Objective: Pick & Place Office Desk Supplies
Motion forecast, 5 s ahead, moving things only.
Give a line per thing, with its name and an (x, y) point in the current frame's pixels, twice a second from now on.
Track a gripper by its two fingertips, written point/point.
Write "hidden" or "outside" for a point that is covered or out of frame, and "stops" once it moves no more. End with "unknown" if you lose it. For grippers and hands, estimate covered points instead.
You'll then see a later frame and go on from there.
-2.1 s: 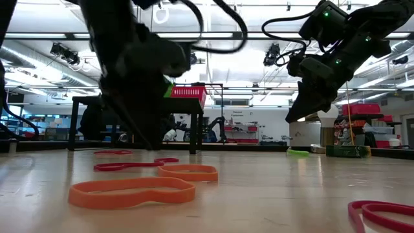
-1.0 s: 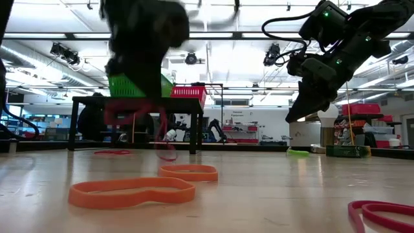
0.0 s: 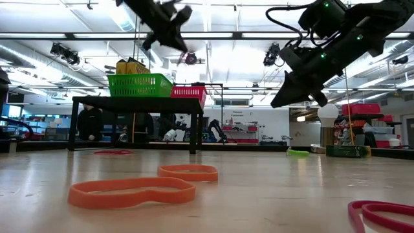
robot's left gripper: (187, 49)/(187, 49) (185, 84)/(185, 84) (181, 84)/(185, 83) (186, 59)/(190, 57) (210, 40)/(210, 40) (202, 44)/(202, 43) (190, 63)/(190, 62) (190, 64)/(190, 63) (190, 63)/(190, 63) (189, 65)/(189, 64) (187, 72)/(187, 71)
robot's right gripper: (271, 105)/(271, 106) (272, 104)/(273, 105) (273, 104)/(273, 104) (274, 103)/(275, 103) (274, 104)/(274, 104) (279, 99)/(280, 99) (292, 75)/(293, 76) (355, 100)/(345, 106) outside outside (325, 130)/(325, 130)

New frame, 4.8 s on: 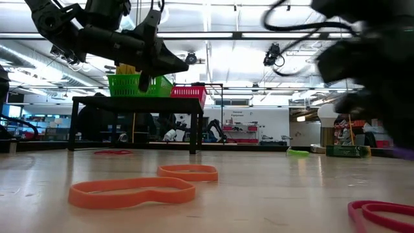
purple rubber band: (406, 153) (302, 113) (224, 80) (219, 72) (205, 50) (179, 40) hidden hidden hidden hidden hidden
robot's left gripper: (188, 68)/(189, 67) (186, 75)/(188, 68) (205, 76)/(210, 60) (217, 76)/(219, 72) (203, 49)/(204, 48) (175, 35)/(175, 34) (151, 58)/(152, 58) (136, 79)/(137, 78) (128, 83)/(134, 81) (135, 53)/(138, 51) (171, 36)/(171, 36)
robot's right gripper: (412, 158)/(409, 158) (251, 98)/(252, 99) (228, 75)/(228, 76) (225, 70)/(226, 71) (221, 64)/(229, 76) (224, 68)/(227, 72) (225, 70)/(225, 70) (226, 71)/(226, 72) (226, 71)/(226, 72) (225, 71)/(226, 71) (244, 53)/(245, 53)

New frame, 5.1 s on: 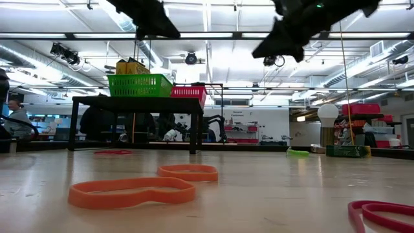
orange rubber band: (188, 172) (188, 172) (188, 172) (188, 172) (188, 172) (188, 172) (188, 172) (187, 171) (185, 170) (198, 93) (200, 51)
robot's left gripper: (179, 38)/(179, 37) (196, 61)/(196, 60) (194, 63)/(195, 62) (171, 93)/(171, 92) (157, 119)/(160, 115) (173, 135)/(176, 132) (163, 149)/(167, 146) (163, 174)/(170, 173) (170, 167)/(170, 167) (189, 80)/(189, 80) (197, 38)/(197, 38)
robot's right gripper: (251, 55)/(252, 55) (275, 60)/(276, 62) stops

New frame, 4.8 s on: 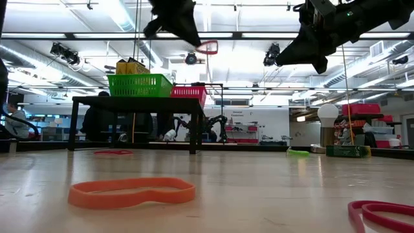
orange rubber band: (206, 47) (191, 56) hidden hidden hidden hidden hidden hidden hidden hidden hidden
robot's left gripper: (199, 47)/(199, 47) (186, 46)/(186, 46) (182, 84)/(183, 84) (182, 67)/(187, 65) (210, 10)/(210, 10) (204, 23)/(204, 22) (199, 32)/(199, 31) (198, 33)/(198, 33) (198, 35)/(198, 34) (198, 35)/(198, 34) (197, 47)/(197, 46)
robot's right gripper: (276, 61)/(276, 62) (276, 61)/(276, 62) (276, 61)/(276, 62) (276, 61)/(276, 62) (275, 62)/(276, 64) (271, 53)/(272, 55) (270, 34)/(270, 35) (326, 97)/(320, 106) (356, 140)/(328, 145) outside/(380, 191) (406, 219)/(389, 214)

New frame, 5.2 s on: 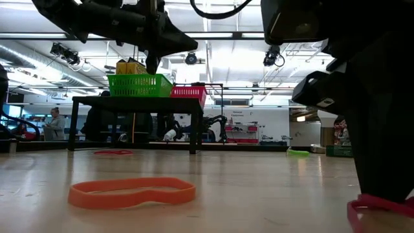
dark red rubber band: (389, 213) (391, 213) (393, 213) (392, 204) (391, 207) (354, 204) (336, 139) (283, 73) (224, 52) (204, 49) (203, 31)
robot's left gripper: (197, 46)/(197, 45) (197, 45)/(198, 44) (198, 61)/(199, 58) (198, 67)/(199, 63) (198, 67)/(199, 64) (198, 66)/(199, 63) (198, 65)/(199, 60) (198, 42)/(198, 31) (205, 44)/(208, 21) (202, 59)/(204, 51) (198, 36)/(199, 35)
robot's right gripper: (401, 216)/(399, 216) (323, 119)/(322, 119) (338, 119)/(319, 127) (375, 201)/(354, 195) (368, 210)/(349, 204) (376, 211)/(367, 208) (364, 145)/(363, 145) (268, 44)/(268, 44) (231, 46)/(231, 46) (213, 33)/(213, 33) (238, 31)/(242, 36)

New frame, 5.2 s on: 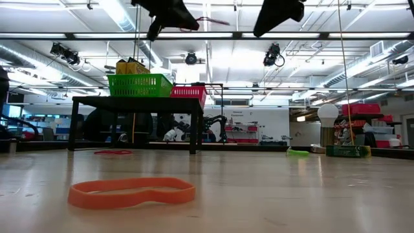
dark red rubber band: (203, 23) (184, 54) hidden hidden (182, 79) (179, 81) (180, 77) hidden hidden hidden hidden
robot's left gripper: (198, 29)/(198, 29) (186, 72)/(187, 72) (184, 91)/(185, 91) (176, 83)/(182, 81) (176, 81)/(183, 77) (170, 83)/(180, 76) (173, 78)/(182, 68) (181, 68)/(185, 60) (221, 32)/(221, 31) (236, 31)/(236, 30) (230, 34)/(230, 33)
robot's right gripper: (255, 35)/(256, 36) (247, 48)/(247, 48) (264, 59)/(264, 60) (269, 60)/(269, 61) (266, 58)/(266, 58) (265, 58)/(265, 58) (265, 57)/(265, 58) (268, 61)/(268, 62) (289, 83)/(289, 83) (313, 116)/(313, 116) (303, 111)/(304, 111)

